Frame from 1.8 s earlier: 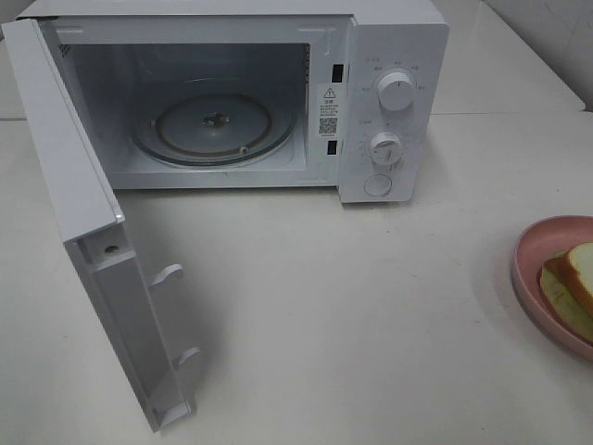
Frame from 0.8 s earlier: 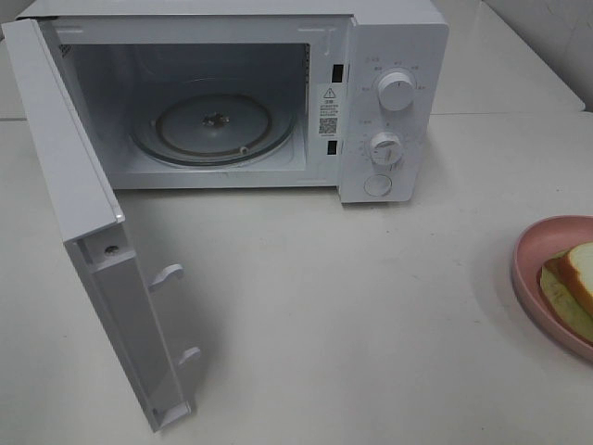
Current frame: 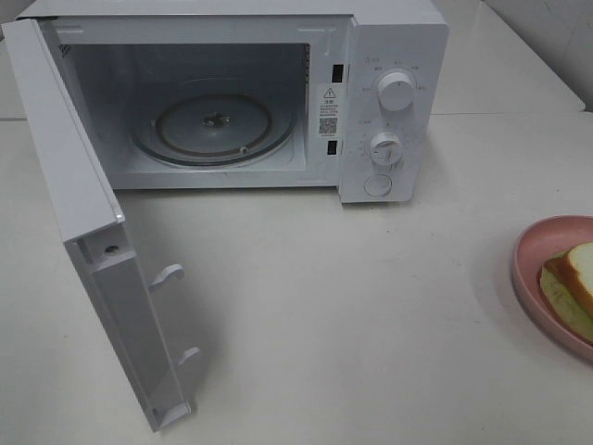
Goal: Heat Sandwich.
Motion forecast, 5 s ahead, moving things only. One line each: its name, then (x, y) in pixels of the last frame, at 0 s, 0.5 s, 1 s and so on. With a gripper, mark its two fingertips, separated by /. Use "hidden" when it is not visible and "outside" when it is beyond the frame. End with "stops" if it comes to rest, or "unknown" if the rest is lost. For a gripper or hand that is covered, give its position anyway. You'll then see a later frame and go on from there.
microwave door: (93, 213) (93, 213) (93, 213) (93, 213) (93, 213) (93, 213) (93, 213) (115, 199) (153, 175) (184, 152) (189, 135)
left gripper: outside outside outside outside outside outside outside outside outside (123, 167)/(113, 128) (189, 152)/(177, 115)

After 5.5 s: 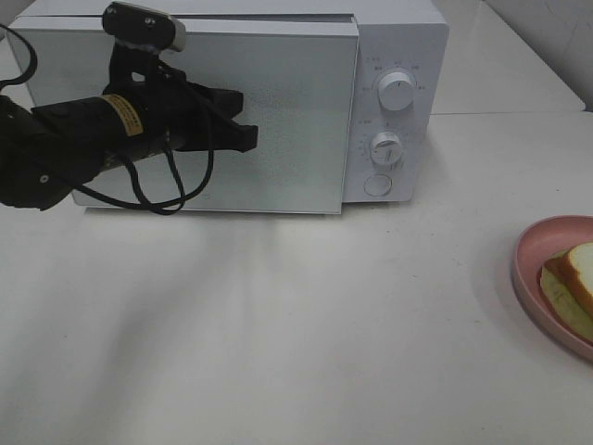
left gripper: (256, 137)/(241, 102) (313, 129)/(295, 92) (352, 116)/(331, 80) (352, 115)/(330, 81) (334, 114)/(311, 85) (285, 157)/(265, 132) (208, 225)/(211, 183) (98, 252)/(104, 228) outside outside outside

